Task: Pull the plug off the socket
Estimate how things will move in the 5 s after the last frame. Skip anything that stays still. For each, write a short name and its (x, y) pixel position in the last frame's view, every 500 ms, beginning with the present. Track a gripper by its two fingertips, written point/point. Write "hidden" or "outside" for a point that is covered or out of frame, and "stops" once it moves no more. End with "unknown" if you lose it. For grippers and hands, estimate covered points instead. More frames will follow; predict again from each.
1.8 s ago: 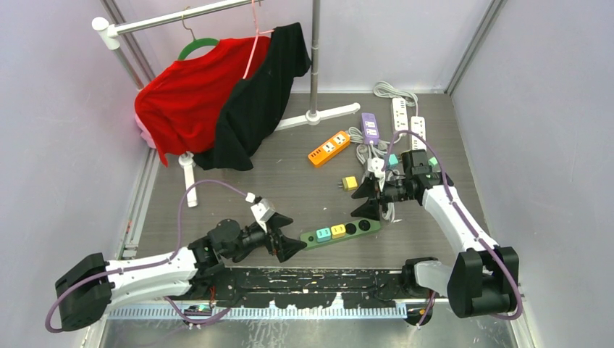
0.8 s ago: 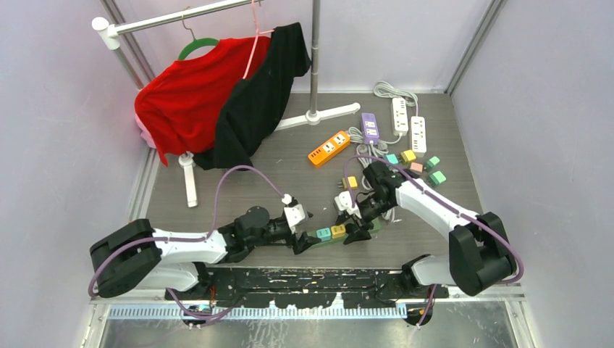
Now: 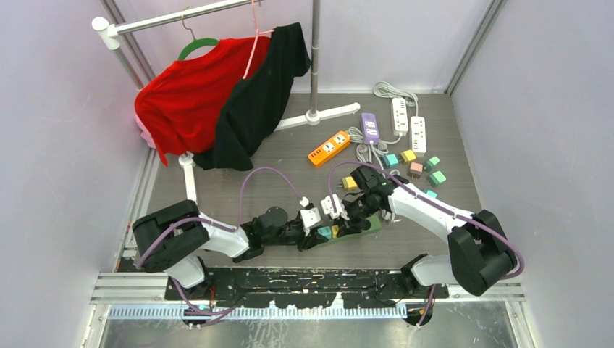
green power strip: (341, 233) (341, 233) (342, 233) (345, 233) (346, 234) (347, 233) (348, 233) stops
robot's right gripper: (336, 236)/(333, 227) (336, 235)/(334, 227) (340, 237)/(336, 229) (341, 234)/(338, 226) (341, 238)/(337, 230) (344, 234)/(341, 226) (341, 236)/(338, 227) (346, 235)/(343, 226) (342, 233)/(340, 225) (347, 235)/(344, 226) (345, 228)/(343, 220)

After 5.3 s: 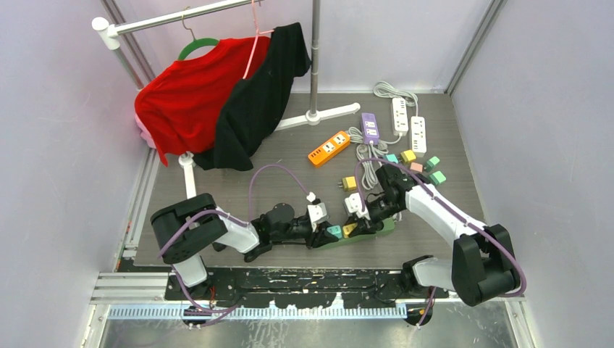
yellow plug: (349, 230) (348, 207) (357, 178) (359, 170) (359, 172) (356, 167) (354, 160) stops
robot's left gripper: (335, 230)/(337, 237) (334, 231)/(336, 238) (320, 227)/(328, 244) (309, 217)/(319, 237) (306, 220)/(316, 239) (305, 220)/(317, 240) (303, 220)/(316, 240) (300, 217)/(315, 238) (309, 228)/(317, 257) (315, 230)/(321, 257) (318, 232)/(324, 250)
robot's right gripper: (348, 235)/(345, 227) (345, 212)/(345, 204) (353, 178)/(358, 173) (357, 165)/(363, 165) (357, 165)/(364, 165) (356, 165)/(366, 166) (354, 168)/(364, 168) (347, 173)/(355, 170) (342, 228)/(339, 203) (341, 244)/(333, 224) (335, 240)/(330, 229)

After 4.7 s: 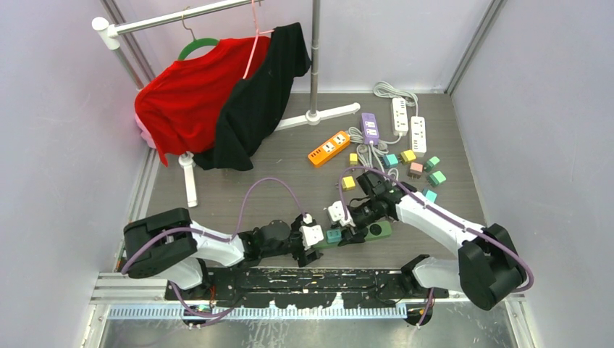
robot's left gripper: (316, 229)/(323, 253) (320, 232)/(325, 249) (321, 234)/(325, 246) (322, 232)/(327, 244) (323, 235)/(327, 247) (325, 232)/(329, 245) stops
robot's right gripper: (338, 244)/(331, 228) (334, 240)/(331, 231) (333, 239)/(330, 231) (337, 235)/(335, 227) (336, 240)/(333, 231) (341, 235)/(338, 227) (339, 241)/(336, 232) (341, 233)/(339, 225) (344, 238)/(341, 230) (340, 230)/(340, 222) (346, 235)/(343, 226)

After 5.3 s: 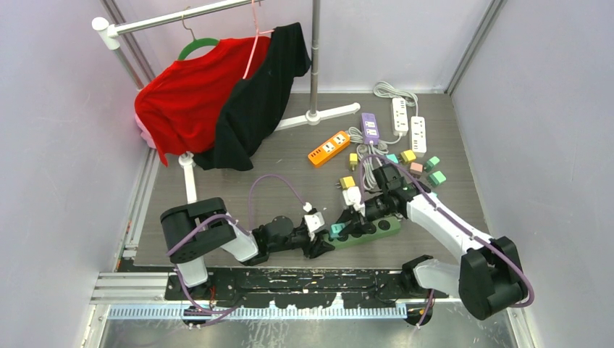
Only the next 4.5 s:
green power strip: (361, 233) (357, 233) (351, 232) (334, 228) (284, 208) (242, 192) (224, 176) stops
yellow plug: (354, 160) (354, 160) (352, 159) (344, 157) stops
teal plug: (338, 229) (362, 174) (364, 171) (356, 163) stops
robot's left gripper: (329, 233)/(334, 245) (325, 233)/(330, 245) (319, 235)/(325, 246) (308, 232)/(315, 243) (258, 211)/(269, 217) (228, 205)/(241, 204) (215, 211)/(239, 201) (220, 210)/(245, 198) (245, 182)/(264, 189) (232, 161)/(250, 179)
robot's right gripper: (339, 232)/(336, 224) (360, 176)/(365, 170) (361, 168)/(374, 167) (363, 161)/(380, 159) (363, 162)/(380, 160) (363, 162)/(380, 160) (364, 162)/(381, 160) (367, 159)/(386, 156) (390, 131)/(418, 121) (416, 99)/(451, 96)

